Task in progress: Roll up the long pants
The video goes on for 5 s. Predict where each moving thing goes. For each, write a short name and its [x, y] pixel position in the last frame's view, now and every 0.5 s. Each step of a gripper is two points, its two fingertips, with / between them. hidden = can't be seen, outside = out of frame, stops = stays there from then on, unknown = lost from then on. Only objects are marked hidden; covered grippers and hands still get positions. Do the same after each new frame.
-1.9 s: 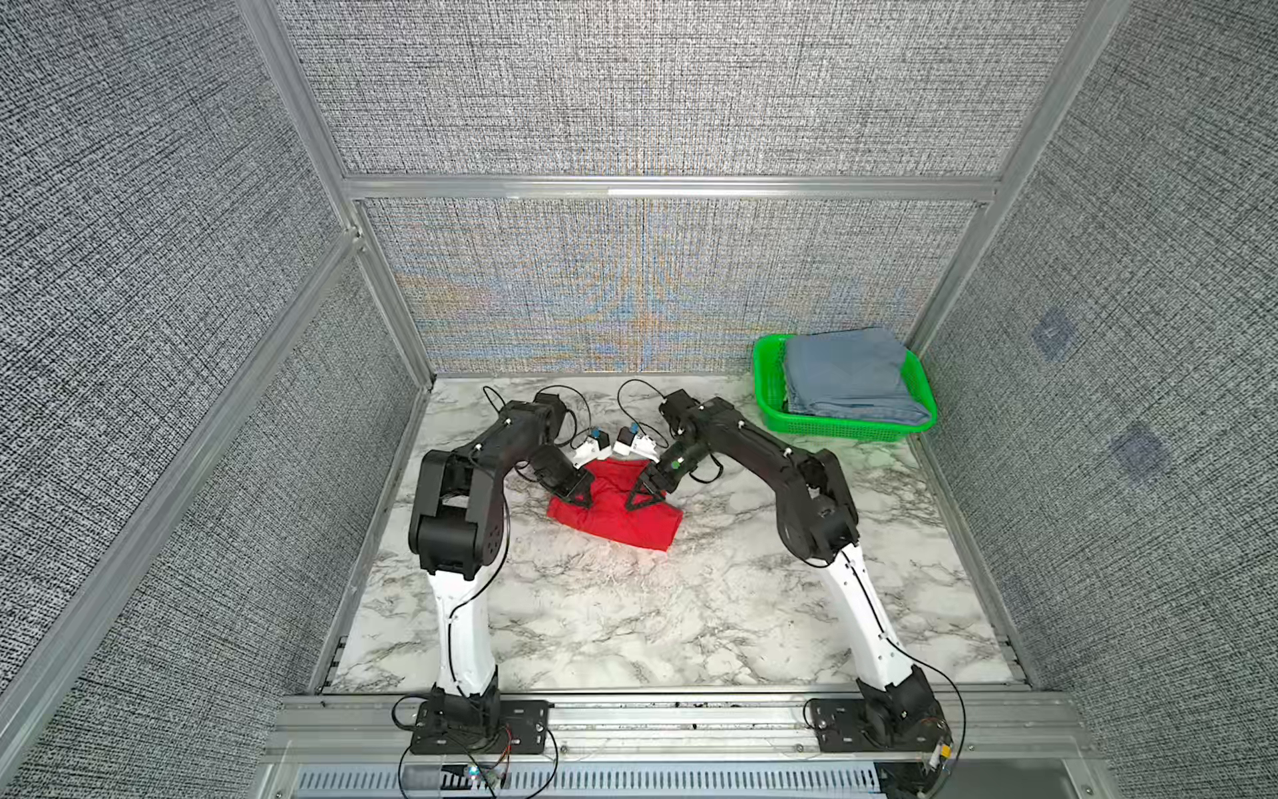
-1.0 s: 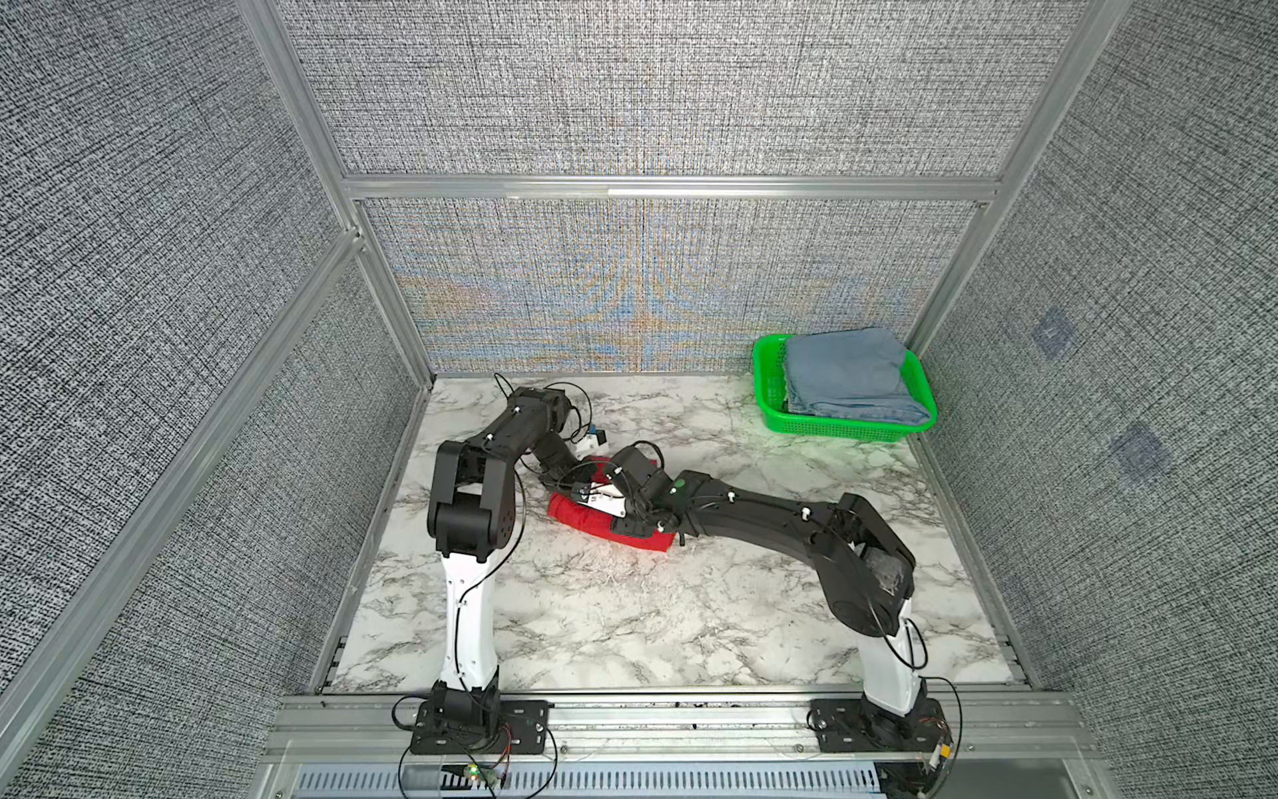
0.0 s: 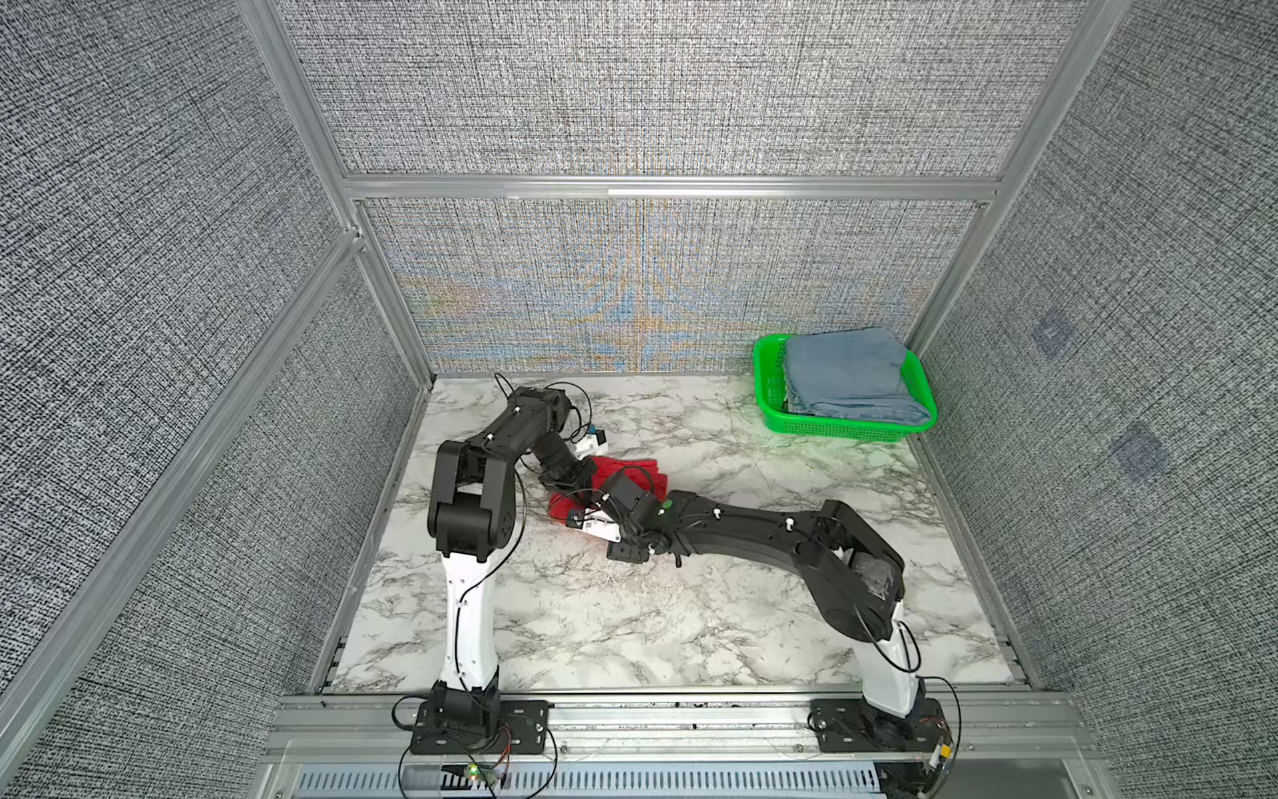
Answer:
robot's left gripper: [589, 505]/[591, 505] [588, 503]/[590, 504] [580, 463]/[582, 464] [559, 457]/[561, 457] [569, 475]/[570, 476] [580, 491]/[581, 492] [587, 484]/[589, 485] [595, 496]/[596, 497] [595, 509]/[596, 510] [599, 483]/[600, 484] [602, 482]/[604, 483]
robot's right gripper: [616, 545]/[621, 511] [616, 530]/[619, 514] [612, 518]/[613, 510] [608, 523]/[609, 517] [620, 515]/[620, 511] [618, 517]/[619, 515] [620, 509]/[622, 509] stops

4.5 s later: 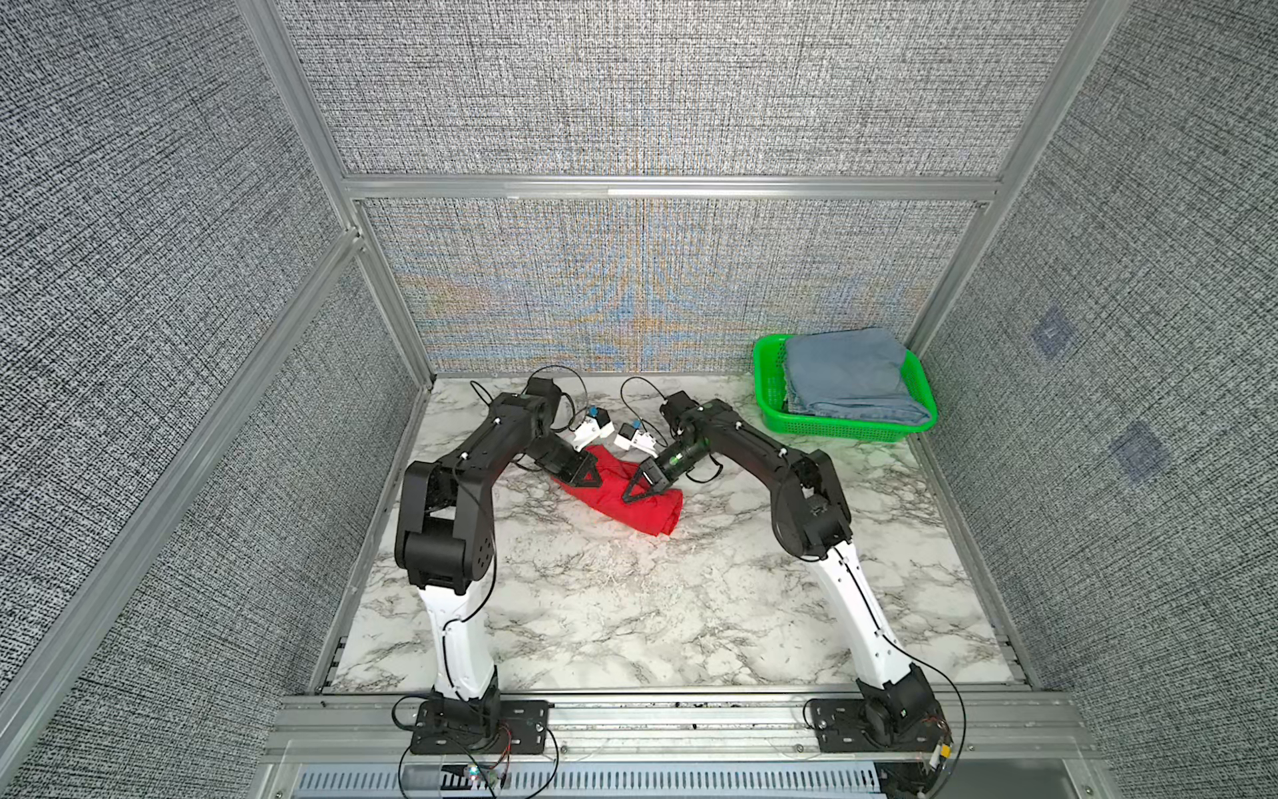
red long pants: [623, 491] [626, 489] [630, 487] [631, 483] [631, 483] [631, 483] [632, 483] [632, 483] [630, 478] [640, 467] [657, 441]
robot's left gripper: [599, 483]/[600, 484] [602, 482]/[604, 483] [609, 483]/[611, 484] [614, 479]/[616, 480] [614, 479]/[616, 480] [614, 480]/[616, 480] [615, 480]/[616, 480] [615, 480]/[617, 481] [614, 475]/[615, 476] [587, 435]/[589, 436] [568, 454]/[570, 454]
robot's right gripper: [625, 502]/[627, 501] [626, 502]/[627, 501] [632, 499]/[638, 493] [637, 486]/[648, 466] [627, 500]/[641, 469] [622, 501]/[636, 467] [635, 504]/[649, 470] [652, 516]/[666, 482] [655, 503]/[659, 492] [658, 489]/[664, 476] [675, 468]/[684, 456]

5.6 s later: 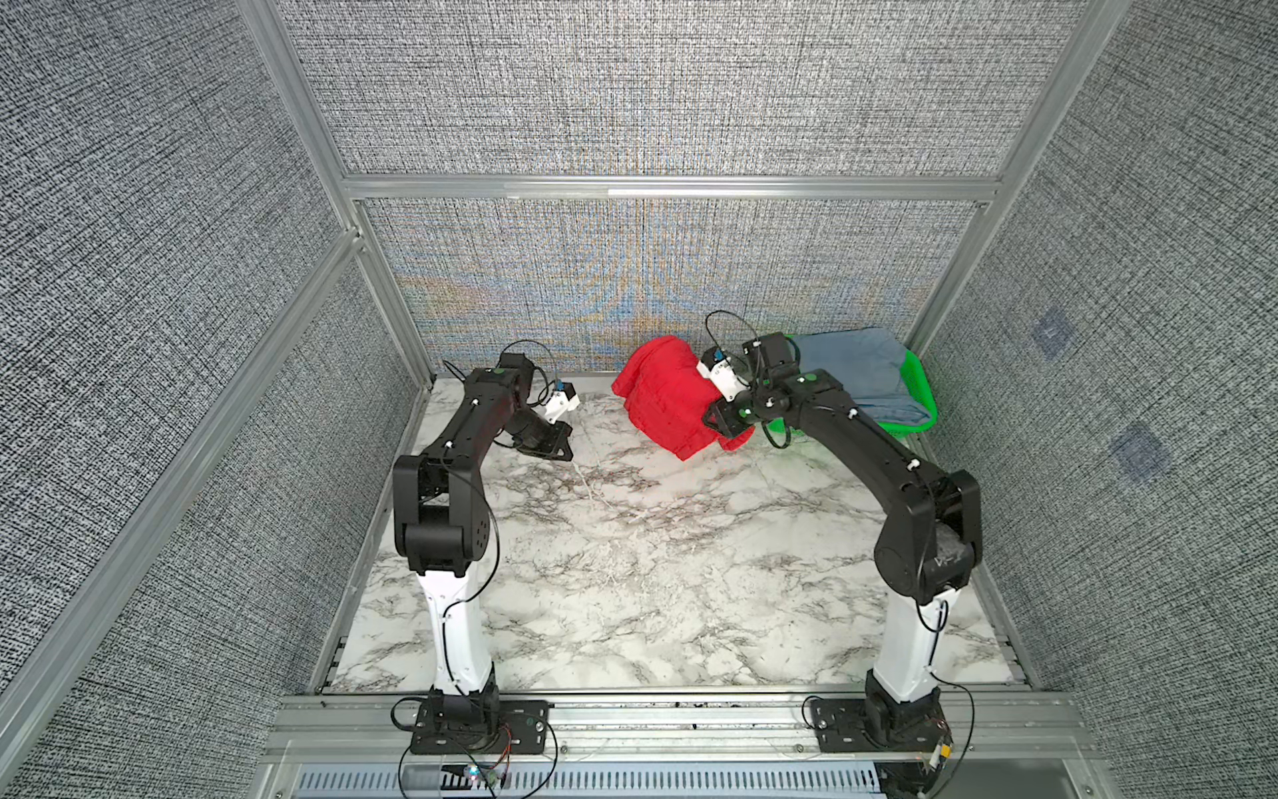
red long pants: [677, 398] [713, 372] [780, 341] [829, 344] [853, 343] [818, 350] [783, 357] [774, 361] stops
robot's right gripper: [705, 418]/[717, 410] [734, 394]/[746, 391] [794, 362]/[811, 360] [833, 371]/[851, 370] [844, 370]/[862, 371] [789, 384]/[804, 384] [757, 384]/[770, 384] [752, 395]/[766, 394] [760, 393]/[800, 386] [768, 365]/[795, 360] [758, 359]/[762, 358]

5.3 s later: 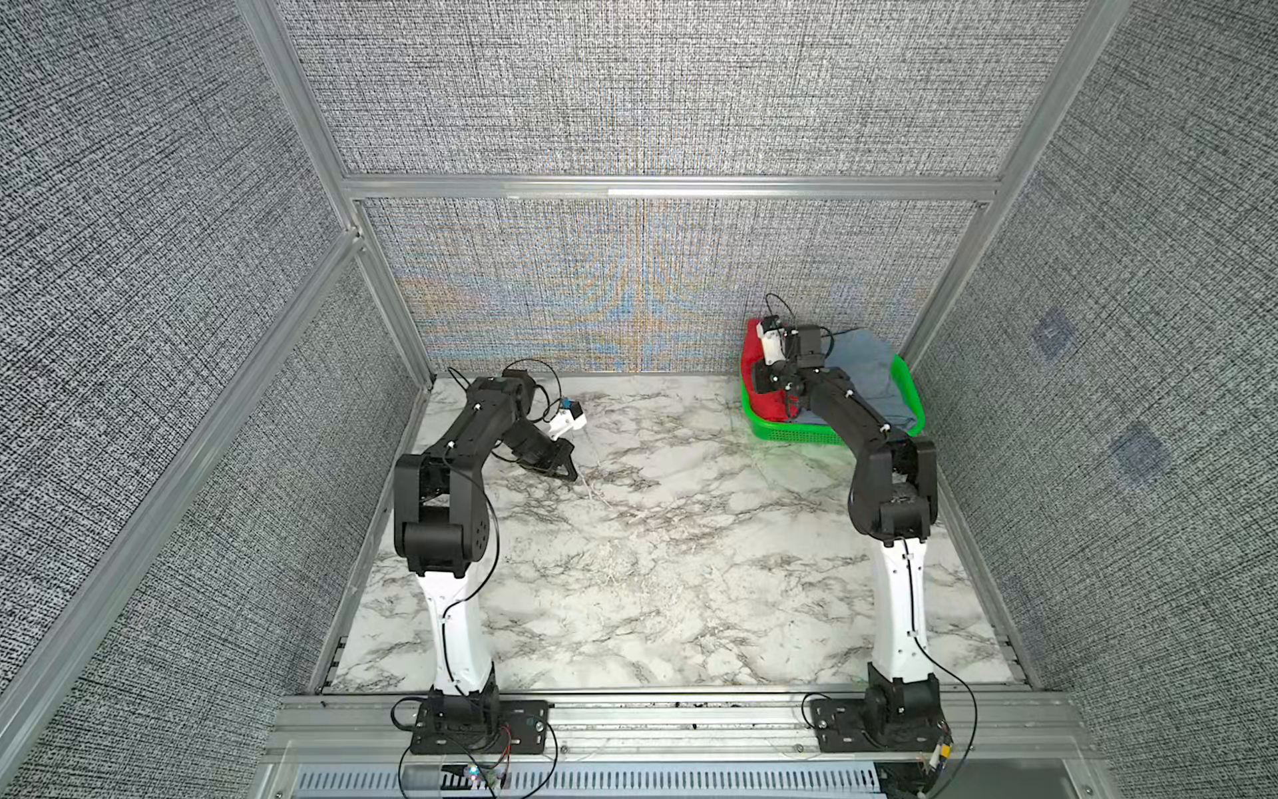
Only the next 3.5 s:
robot's left gripper: [574, 478]/[575, 478] [571, 472]/[573, 472] [540, 448]/[563, 455] [493, 472]/[540, 482] [492, 483]/[540, 493] [493, 483]/[541, 491] [480, 479]/[529, 479] [482, 475]/[532, 475]
robot's right gripper: [757, 372]/[759, 371] [750, 388]/[771, 382] [773, 376]/[808, 367] [801, 426]/[851, 413] [799, 471]/[848, 463] [800, 476]/[848, 469] [805, 484]/[854, 480] [807, 483]/[856, 478]

